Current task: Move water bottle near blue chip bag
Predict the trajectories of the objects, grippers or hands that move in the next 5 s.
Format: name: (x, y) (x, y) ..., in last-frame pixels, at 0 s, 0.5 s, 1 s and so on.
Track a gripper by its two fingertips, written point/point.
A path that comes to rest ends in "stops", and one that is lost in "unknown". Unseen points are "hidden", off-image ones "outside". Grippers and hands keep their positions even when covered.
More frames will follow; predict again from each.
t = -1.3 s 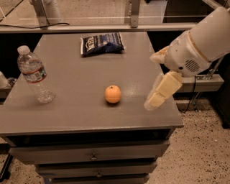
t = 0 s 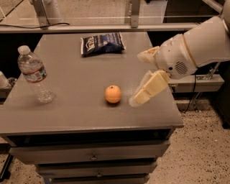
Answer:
clear plastic water bottle: (36, 75) (36, 75) (36, 75) (36, 75) (36, 75) (36, 75) (36, 75) (35, 76) (43, 73) (59, 69) (79, 63)
white gripper with yellow fingers: (132, 103)/(138, 56) (113, 99)/(121, 53) (93, 90)/(102, 45) (70, 90)/(80, 45) (52, 93)/(61, 49) (39, 95)/(49, 51) (28, 98)/(39, 55) (23, 91)/(34, 62) (32, 85)/(42, 62) (49, 79)/(58, 58) (69, 73)/(79, 53)

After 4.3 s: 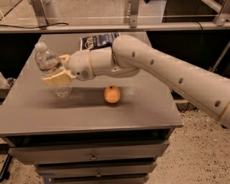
clear plastic water bottle: (52, 70) (73, 65) (82, 62) (99, 50) (121, 36) (125, 37) (128, 37) (134, 35) stops
white gripper with yellow fingers: (42, 80)/(51, 60) (62, 75)/(72, 55) (72, 72)/(81, 52) (89, 59)/(99, 40) (109, 44)/(121, 29) (113, 43)/(125, 30) (118, 43)/(129, 31) (123, 39)/(134, 29) (124, 37)/(135, 28) stops

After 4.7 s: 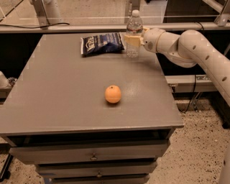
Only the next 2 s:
white gripper with yellow fingers: (123, 37)/(135, 29) (123, 38)/(137, 28) (123, 38)/(139, 27) (124, 43)/(145, 27) (125, 47)/(151, 27)

